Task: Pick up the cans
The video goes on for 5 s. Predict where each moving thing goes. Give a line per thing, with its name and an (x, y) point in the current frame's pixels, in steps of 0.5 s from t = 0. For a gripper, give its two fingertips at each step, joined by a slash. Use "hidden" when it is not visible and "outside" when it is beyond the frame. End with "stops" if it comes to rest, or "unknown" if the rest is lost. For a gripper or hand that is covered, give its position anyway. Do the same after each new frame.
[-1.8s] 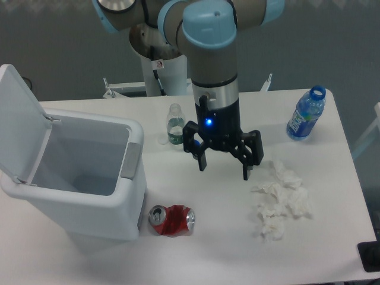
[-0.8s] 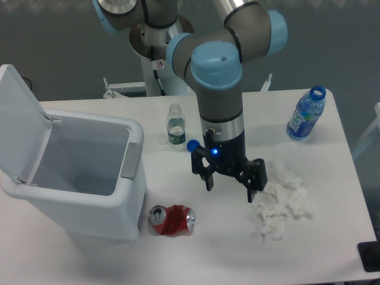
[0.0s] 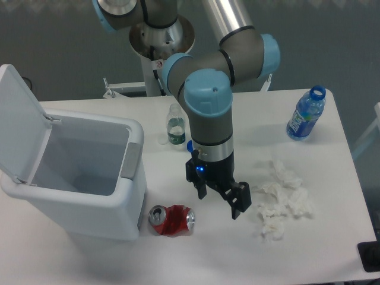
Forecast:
gripper: (234, 216)/(203, 197) (227, 224)/(206, 198) (218, 230)/(204, 201) (206, 225)/(194, 196) (201, 230)/(190, 200) (199, 230)/(189, 200) (196, 231)/(187, 201) (193, 233)/(184, 203) (194, 233)/(185, 203) (195, 236)/(187, 207) (192, 239)/(185, 209)

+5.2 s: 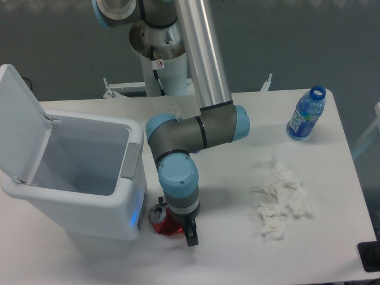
gripper: (192, 239)/(185, 209) (198, 239)/(190, 208) (204, 252)/(190, 221) (201, 260)/(180, 232) (201, 261)/(179, 235) (204, 258)/(179, 236) (207, 257)/(181, 235) (208, 256)/(185, 232) (209, 253)/(186, 229) (214, 245)/(193, 220) (217, 232)/(195, 207)

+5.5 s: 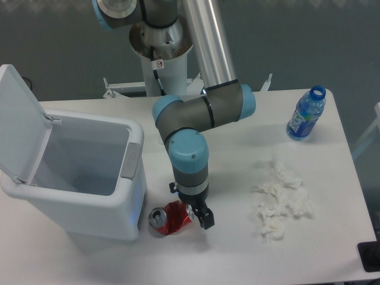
crushed red can: (170, 217) (170, 217) (170, 217) (170, 217) (170, 217) (171, 220) (168, 219) (167, 220) (165, 222) stops
gripper: (204, 223)/(188, 197) (196, 224)/(182, 197) (196, 223)/(182, 196) (196, 223)/(182, 197) (196, 223)/(184, 199) (197, 222)/(186, 201) (194, 220)/(187, 205) (194, 219)/(188, 209) (198, 217)/(195, 212) (209, 234)/(194, 206) (197, 242)/(189, 211)

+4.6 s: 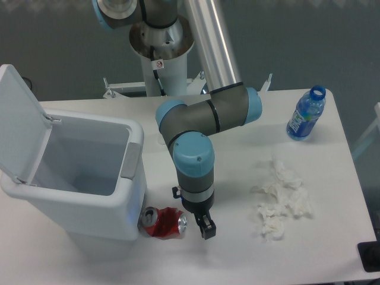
crushed red can: (164, 223) (164, 223) (164, 223) (164, 223) (164, 223) (164, 223) (164, 223) (164, 223) (165, 221) (172, 220) (189, 220)
white lidded trash bin: (74, 166) (74, 166) (74, 166) (74, 166) (74, 166) (69, 168) stops
gripper: (207, 236)/(194, 208) (194, 243)/(188, 212) (189, 235)/(186, 204) (185, 236)/(183, 204) (184, 236)/(183, 204) (184, 236)/(182, 205) (181, 237)/(180, 206) (179, 235)/(178, 207) (181, 233)/(180, 208) (190, 230)/(188, 206) (202, 233)/(197, 209)

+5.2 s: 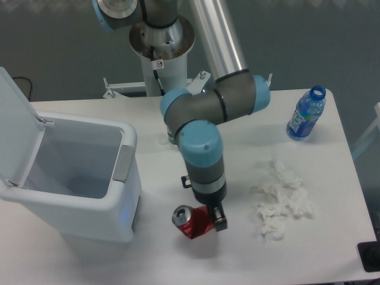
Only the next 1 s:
crushed red can: (197, 220) (218, 206) (230, 199)
gripper: (219, 228)/(211, 206) (243, 208)/(229, 187) (254, 197)/(236, 178)

